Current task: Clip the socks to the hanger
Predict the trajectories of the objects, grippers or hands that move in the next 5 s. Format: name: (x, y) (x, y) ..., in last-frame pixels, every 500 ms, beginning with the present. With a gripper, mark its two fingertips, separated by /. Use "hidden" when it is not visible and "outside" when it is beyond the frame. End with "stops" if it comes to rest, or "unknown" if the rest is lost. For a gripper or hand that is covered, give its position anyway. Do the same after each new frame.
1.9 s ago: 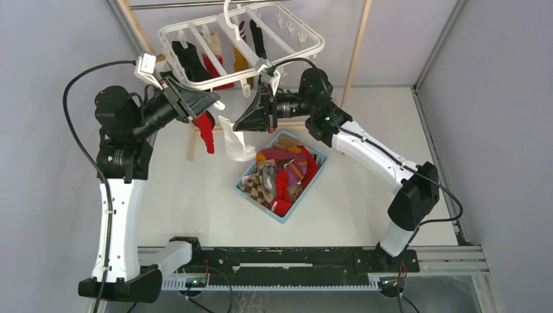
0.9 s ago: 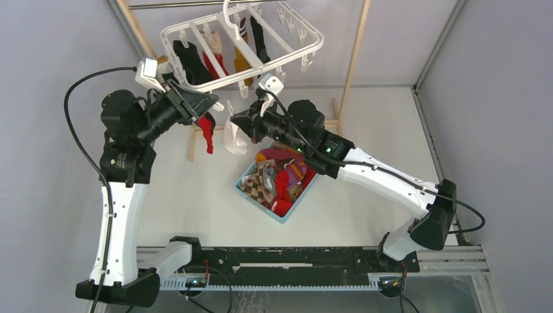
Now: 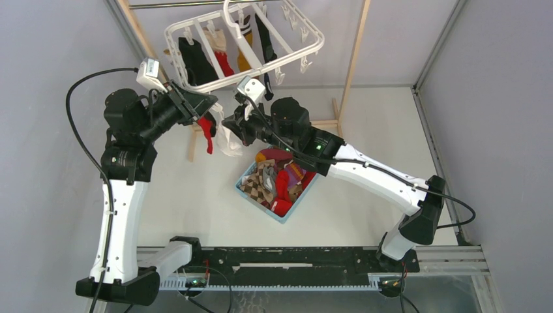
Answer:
white sock: (226, 136) (233, 138) (228, 141) (227, 138) (229, 137) (231, 136) (233, 136) (232, 135) (226, 138) (222, 137) (211, 132)
robot's left gripper: (213, 98)/(216, 97) (214, 99)/(216, 98) (213, 99)/(216, 98) (212, 98)/(215, 97) (211, 98)/(214, 97) (211, 98)/(214, 97) (210, 99)/(216, 98) (199, 106)/(219, 103) (207, 130)/(224, 132) (221, 128)/(222, 128) (211, 130)/(211, 130)
robot's right gripper: (224, 121)/(224, 121) (223, 121)/(223, 121) (220, 120)/(220, 120) (218, 113)/(218, 113) (221, 114)/(221, 114) (222, 108)/(222, 108) (222, 108)/(222, 108) (223, 108)/(223, 108) (218, 106)/(218, 106) (209, 119)/(213, 113) (250, 110)/(262, 99)

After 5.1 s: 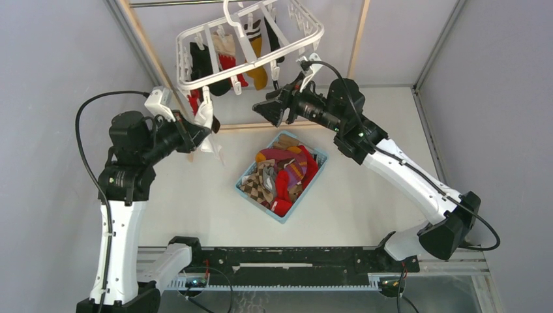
white sock: (207, 131) (201, 127) (200, 126) (199, 126) (199, 127) (221, 117) (219, 120) (205, 132) (210, 132) (205, 132) (204, 134)
robot's left gripper: (209, 129)/(209, 129) (205, 130)/(205, 130) (203, 129)/(203, 129) (201, 128)/(201, 128) (201, 128)/(201, 128) (190, 128)/(207, 127) (182, 123)/(204, 126) (202, 96)/(218, 98) (215, 90)/(226, 91) stops
robot's right gripper: (253, 107)/(265, 96) (237, 100)/(246, 92) (234, 92)/(241, 85) (233, 92)/(241, 86) (241, 86)/(242, 85) (243, 89)/(243, 89) (234, 93)/(234, 93) (223, 102)/(223, 102) (219, 101)/(219, 101) stops

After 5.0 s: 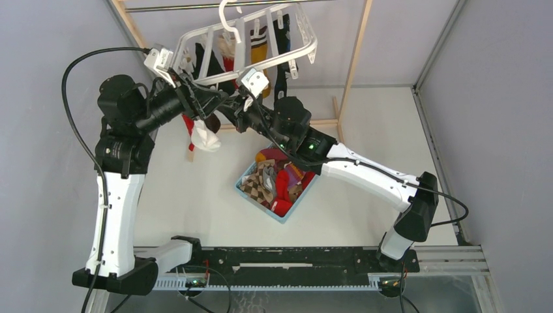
grey sock: (269, 180) (269, 180) (269, 180) (269, 180) (269, 180) (270, 178) (273, 173) (275, 166) (274, 159) (266, 167) (264, 182)
robot's left gripper: (217, 89)/(226, 93) (218, 89)/(220, 89) (217, 85)/(217, 85) (217, 87)/(217, 87) (218, 90)/(218, 90) stops
robot's right gripper: (217, 103)/(217, 103) (218, 104)/(218, 104) (237, 134)/(258, 112) (270, 137)/(288, 128) (262, 175)/(276, 168) (263, 175)/(265, 174) (268, 162)/(268, 162) (283, 152)/(283, 152) (282, 136)/(282, 136) (247, 142)/(247, 142) (279, 160)/(279, 160)

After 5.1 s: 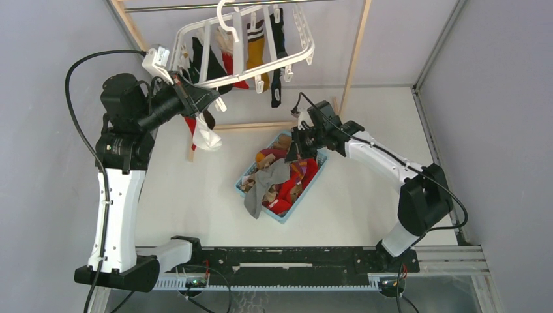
robot's right gripper: (286, 161)/(286, 161) (289, 160)/(297, 157) (281, 166)/(291, 167) (287, 176)/(296, 179) (288, 179)/(296, 185) (289, 181)/(298, 188) (292, 165)/(292, 165) (284, 148)/(291, 151) (294, 177)/(302, 181) (289, 172)/(296, 177) (287, 167)/(291, 171)

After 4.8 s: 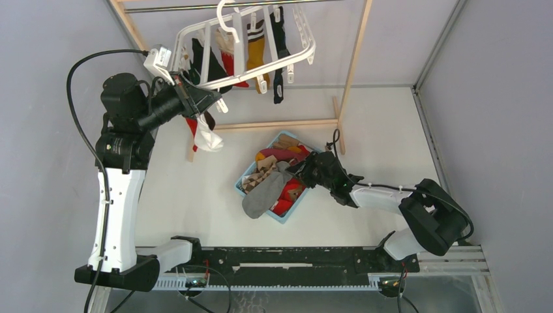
grey sock: (265, 191) (265, 191) (266, 185) (272, 156) (250, 159) (236, 144) (236, 145) (235, 140) stops
robot's right gripper: (288, 169)/(292, 173) (286, 162)/(288, 166) (288, 164)/(289, 164) (274, 134)/(274, 134) (252, 145)/(252, 145) (237, 128)/(237, 128) (238, 121)/(238, 121) (240, 117)/(240, 117) stops

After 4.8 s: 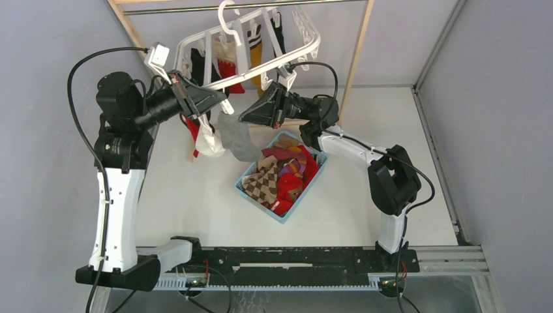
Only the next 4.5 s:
white sock: (208, 141) (211, 141) (211, 142) (214, 143) (211, 125) (207, 113) stops
grey sock: (238, 137) (236, 137) (239, 133) (239, 130) (239, 125) (236, 123) (230, 125) stops
robot's left gripper: (225, 95)/(225, 95) (225, 95)/(225, 95) (226, 96)/(226, 96) (226, 100)/(227, 100) (219, 106)/(232, 111) (218, 125)/(232, 129) (226, 127)/(226, 127) (218, 126)/(218, 126) stops
robot's right gripper: (240, 115)/(240, 115) (240, 112)/(240, 112) (240, 105)/(240, 105) (237, 103)/(237, 103) (237, 101)/(237, 101) (236, 99)/(236, 99) (234, 104)/(231, 102) (254, 113)/(258, 109) (270, 94)/(284, 87) (265, 80)/(279, 72)

